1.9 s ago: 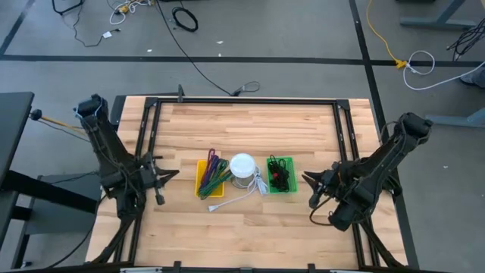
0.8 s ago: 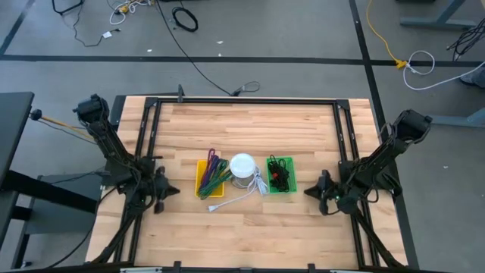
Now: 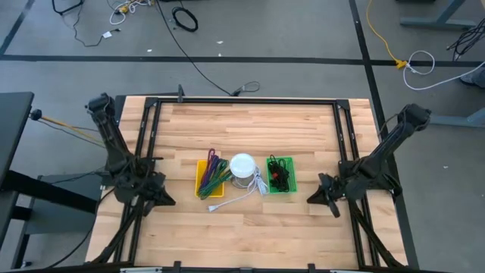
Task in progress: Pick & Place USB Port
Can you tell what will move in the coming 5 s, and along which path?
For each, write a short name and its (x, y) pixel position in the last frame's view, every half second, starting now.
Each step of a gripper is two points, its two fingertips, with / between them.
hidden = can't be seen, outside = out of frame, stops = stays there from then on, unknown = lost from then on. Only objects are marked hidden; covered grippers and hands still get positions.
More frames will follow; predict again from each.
robot's left gripper: (176, 204)/(175, 205) (178, 188)/(177, 189) (187, 150)/(187, 151) (182, 127)/(182, 127) (177, 120)/(177, 120) stops
robot's right gripper: (307, 203)/(307, 202) (315, 194)/(315, 194) (309, 173)/(309, 172) (307, 145)/(307, 145) (310, 134)/(310, 134) (311, 132)/(311, 132) (318, 124)/(319, 123) (307, 150)/(307, 149) (303, 159)/(303, 158) stops

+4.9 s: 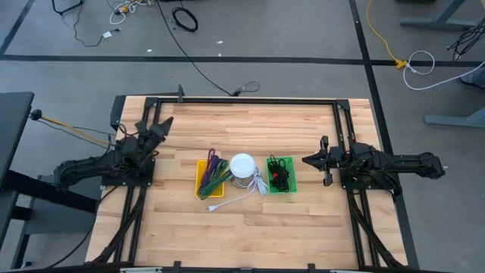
robot's left gripper: (173, 118)/(173, 117) (191, 155)/(191, 155) (191, 164)/(190, 163) (190, 164)/(190, 163) (191, 162)/(190, 163) (191, 151)/(191, 152) stops

